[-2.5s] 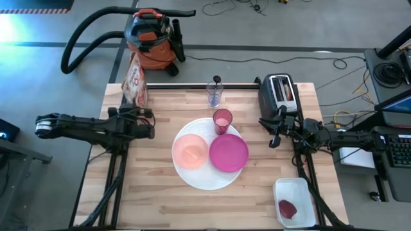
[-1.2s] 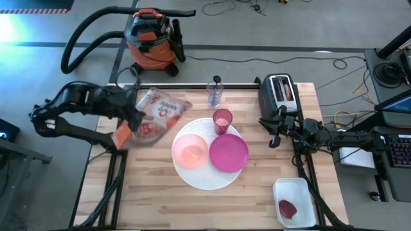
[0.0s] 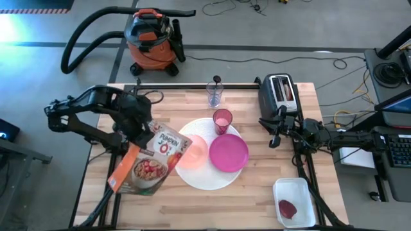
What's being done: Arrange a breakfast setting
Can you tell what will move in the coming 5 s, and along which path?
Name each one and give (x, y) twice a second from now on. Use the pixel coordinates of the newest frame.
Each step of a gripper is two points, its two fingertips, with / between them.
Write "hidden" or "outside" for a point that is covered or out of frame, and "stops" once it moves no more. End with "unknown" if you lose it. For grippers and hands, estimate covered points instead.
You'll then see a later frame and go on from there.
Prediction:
orange cereal bag: (150, 161) (148, 174) (155, 176) (160, 176) (163, 176) (165, 175) (166, 174) (167, 174) stops
robot's left gripper: (145, 148)/(145, 148) (149, 157)/(149, 157) (155, 157)/(155, 157) (161, 151)/(161, 151) (163, 149)/(163, 149) (166, 145)/(166, 145) (167, 144)/(167, 144) stops

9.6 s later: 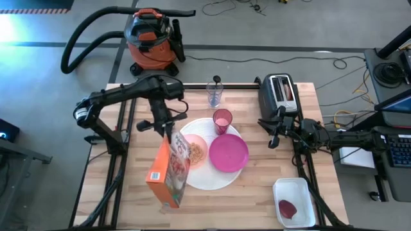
orange cereal bag: (170, 171) (157, 170) (153, 152) (154, 137) (145, 167) (152, 180) (170, 174) (180, 171) (183, 169) (185, 169) (175, 169)
robot's left gripper: (169, 144)/(169, 144) (157, 152)/(157, 152) (146, 145)/(146, 145) (143, 130)/(143, 130) (140, 158)/(140, 158) (149, 163)/(149, 163) (169, 143)/(169, 143) (176, 139)/(176, 139) (177, 140)/(177, 140) (179, 139)/(179, 139) (174, 144)/(174, 144)

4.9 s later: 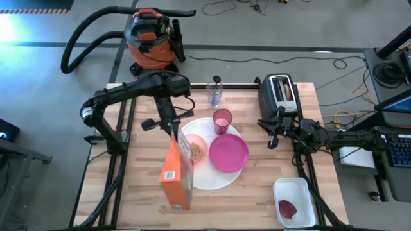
orange cereal bag: (179, 171) (162, 161) (155, 143) (149, 124) (145, 111) (141, 100) (144, 99) (143, 97) (137, 95) stops
robot's left gripper: (176, 143)/(176, 143) (158, 148)/(158, 148) (143, 147)/(143, 147) (136, 128)/(136, 128) (136, 106)/(136, 106) (141, 107)/(141, 107) (146, 112)/(146, 112) (145, 106)/(145, 106) (139, 105)/(139, 105) stops

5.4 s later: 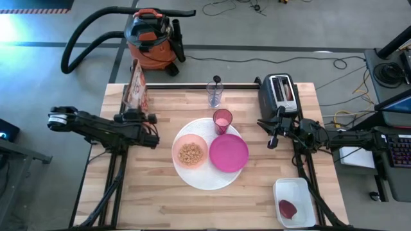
robot's left gripper: (139, 106)/(140, 106) (136, 108)/(142, 108) (137, 111)/(143, 110) (135, 113)/(142, 113) (134, 115)/(142, 115) (143, 121)/(151, 124) (164, 126)/(171, 132) (164, 126)/(170, 133) (158, 119)/(164, 127) (174, 141)/(175, 151) (177, 149)/(177, 158)

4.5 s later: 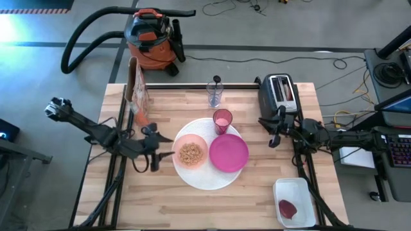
robot's left gripper: (174, 141)/(175, 151) (177, 149)/(177, 158) (175, 141)/(175, 150) (173, 137)/(173, 146) (171, 133)/(172, 142) (170, 128)/(171, 137) (166, 127)/(167, 136) (165, 128)/(166, 137) stops
robot's right gripper: (257, 122)/(257, 120) (259, 119)/(259, 118) (258, 117)/(258, 116) (262, 115)/(262, 114) (261, 113)/(261, 112) (263, 122)/(267, 120) (263, 135)/(267, 133) (266, 158)/(272, 156) (273, 175)/(282, 173) (278, 187)/(288, 182) (274, 188)/(283, 180)

